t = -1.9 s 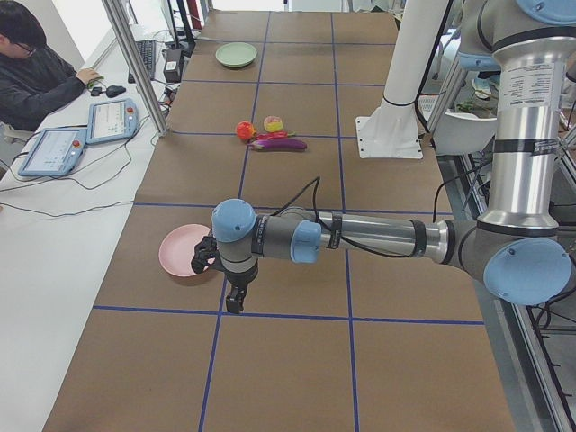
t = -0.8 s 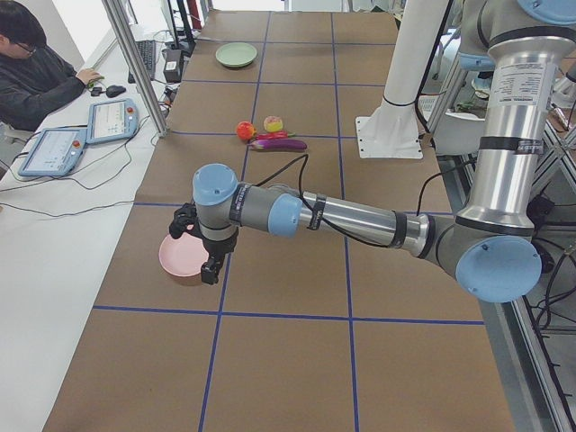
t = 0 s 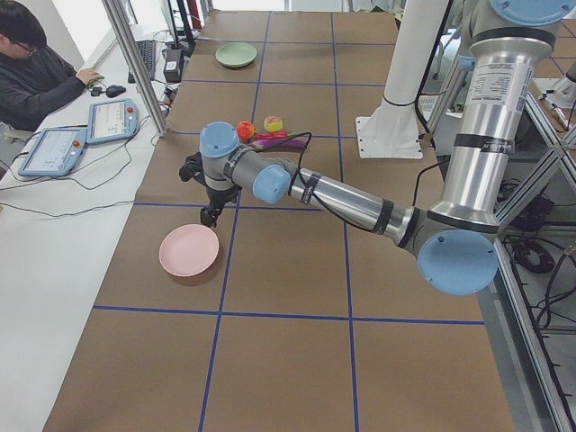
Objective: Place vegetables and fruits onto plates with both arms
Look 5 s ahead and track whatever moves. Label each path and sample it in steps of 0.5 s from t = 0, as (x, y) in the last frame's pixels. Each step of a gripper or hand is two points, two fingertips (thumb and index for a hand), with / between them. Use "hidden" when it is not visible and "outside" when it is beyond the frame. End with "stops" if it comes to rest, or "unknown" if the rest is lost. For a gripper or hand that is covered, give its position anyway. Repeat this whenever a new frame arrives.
purple eggplant: (278, 144) hidden hidden (278, 144) (278, 144) (278, 144) (275, 140) (271, 135) (257, 145) (242, 158) (227, 175)
robot's left gripper: (214, 225)/(232, 203) (229, 183)/(241, 162) (252, 150)/(257, 131) (274, 141)/(278, 125) (279, 146)/(283, 132) (279, 151)/(282, 139) (280, 146)/(281, 140) (274, 139)/(276, 133) (259, 140)/(261, 134) (244, 160)/(247, 154) (225, 183)/(228, 177)
robot's right gripper: (278, 3)/outside (274, 11)/(272, 5) (273, 20)/(271, 14) (271, 22)/(268, 17) (266, 27)/(263, 22) (263, 29)/(262, 26) (260, 31)/(259, 28) (260, 39)/(261, 37) (257, 64)/(261, 59) (246, 89)/(251, 82) (236, 106)/(242, 98)

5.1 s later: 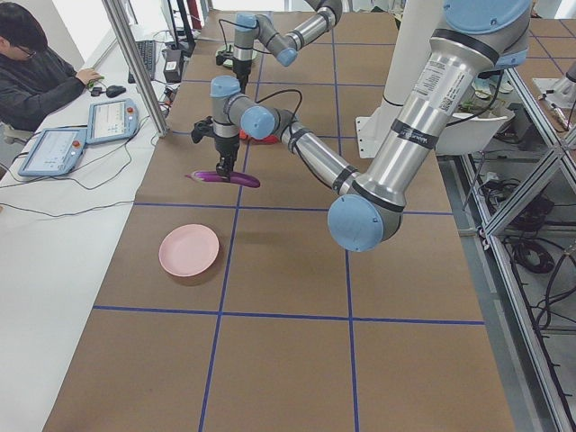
purple eggplant: (224, 178) (216, 190) (208, 201) (208, 202) (202, 214) (194, 229) (185, 243) (185, 244) (185, 246) stops
round red fruit: (245, 131) hidden hidden hidden hidden (232, 120) (225, 110) (219, 102) (215, 89) (213, 71) (212, 54)
person's hand: (95, 79)/(104, 77) (95, 79)/(104, 77) (95, 79)/(104, 77) (95, 79)/(104, 77) (95, 79)/(104, 77) (95, 79)/(104, 77) (95, 79)/(104, 77) (95, 79)/(104, 77) (79, 71)/(86, 68) (48, 56)/(54, 51) (18, 40)/(23, 34)
robot's left gripper: (222, 188)/(225, 181) (211, 202)/(214, 196) (210, 205)/(213, 199) (209, 206)/(212, 199) (205, 214)/(208, 208) (196, 234)/(200, 227) (182, 251)/(186, 244) (179, 253)/(187, 244) (171, 252)/(184, 237) (166, 231)/(178, 214) (177, 194)/(187, 176)
robot's right gripper: (235, 109)/(241, 101) (238, 123)/(243, 114) (242, 132)/(246, 122) (243, 136)/(247, 125) (241, 136)/(244, 127) (229, 122)/(233, 115) (222, 113)/(226, 107) (216, 105)/(221, 99) (210, 93)/(214, 88) (207, 76)/(209, 68) (211, 58)/(211, 49)

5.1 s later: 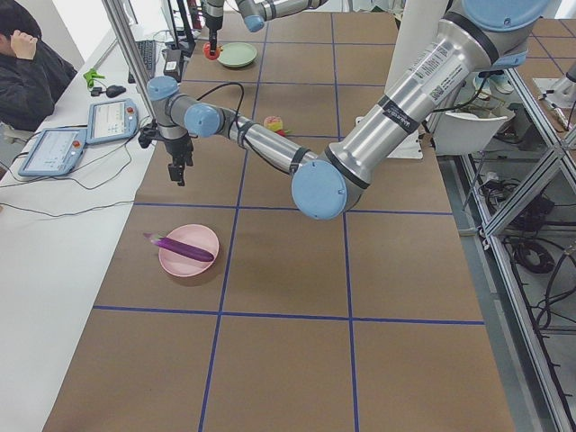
round red fruit: (212, 51) hidden hidden (232, 50) (234, 52) stops
person's hand: (13, 38)/(17, 31) (11, 50)/(8, 46) (11, 54)/(5, 51) (11, 54)/(5, 51) outside outside outside outside outside outside outside
robot's left gripper: (182, 186)/(190, 168) (222, 144)/(224, 128) (245, 138)/(245, 123) (253, 141)/(253, 127) (261, 142)/(260, 129) (263, 143)/(262, 135) (266, 142)/(264, 133) (266, 143)/(264, 135) (267, 143)/(265, 134) stops
robot's right gripper: (212, 57)/(212, 48) (216, 57)/(215, 48) (225, 55)/(222, 46) (236, 57)/(233, 48) (239, 59)/(236, 49) (237, 53)/(235, 45) (233, 45)/(232, 39) stops

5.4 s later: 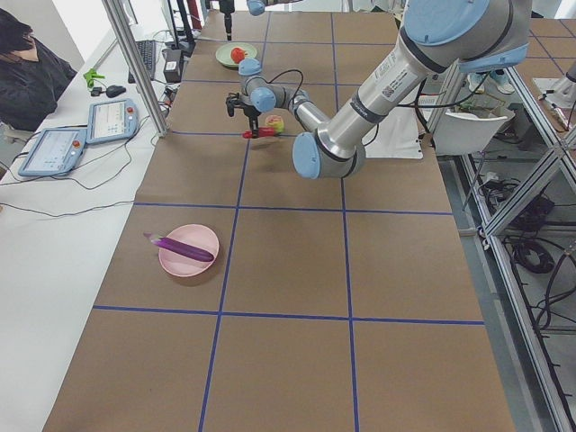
red chili pepper: (260, 133) (221, 154) (182, 175) (176, 205) (181, 226) (187, 232) stops
robot's left gripper: (255, 138)/(254, 134) (218, 146)/(218, 142) (174, 179)/(176, 175) (160, 212)/(163, 209) (174, 228)/(178, 226) (177, 236)/(182, 233) (163, 231)/(180, 220) (158, 215)/(175, 201) stops
robot's right gripper: (230, 43)/(230, 36) (230, 52)/(233, 46) (233, 77)/(239, 70) (240, 97)/(248, 89) (244, 101)/(252, 94) (245, 101)/(253, 93) (247, 102)/(255, 95) (260, 116)/(267, 107) (269, 122)/(274, 111) (274, 126)/(278, 114) (273, 128)/(277, 115)

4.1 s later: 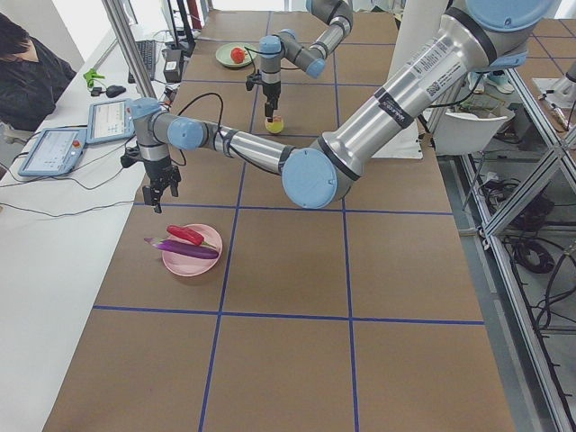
yellow-pink peach: (274, 124) (274, 124) (274, 124) (274, 124) (264, 105) (253, 85) (242, 65) (236, 48) (229, 31) (231, 34) (233, 40)
robot's left gripper: (159, 212)/(175, 197) (159, 212)/(175, 197) (159, 213)/(175, 198) (159, 213)/(175, 198) (159, 212)/(175, 197) (161, 199)/(177, 182) (175, 212)/(191, 193) (176, 236)/(192, 216) (176, 244)/(191, 222) stops
robot's right gripper: (270, 123)/(275, 111) (274, 126)/(278, 114) (273, 128)/(277, 116) (273, 130)/(277, 118) (271, 128)/(274, 118) (254, 103)/(258, 95) (242, 73)/(244, 66) (233, 48)/(232, 40) (231, 36)/(229, 28) (234, 42)/(232, 34) (239, 47)/(237, 39)

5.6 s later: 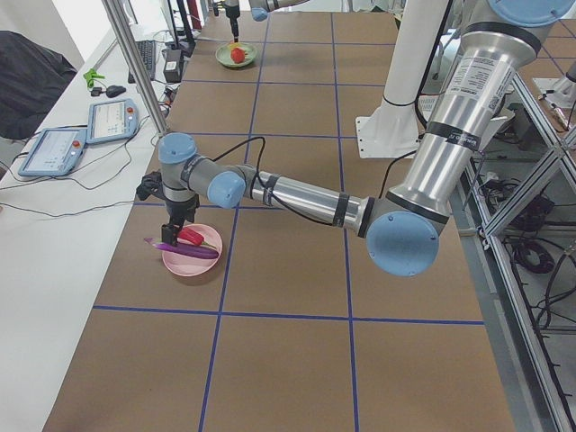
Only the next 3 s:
robot's left gripper: (174, 245)/(190, 223) (168, 252)/(187, 229) (173, 280)/(191, 253) (200, 318)/(215, 287) (226, 314)/(237, 281) (249, 305)/(258, 272) (248, 312)/(257, 280)
robot's right gripper: (237, 44)/(235, 36) (244, 23)/(243, 16) (271, 19)/(270, 12) (281, 19)/(281, 12) (288, 19)/(288, 13) stops

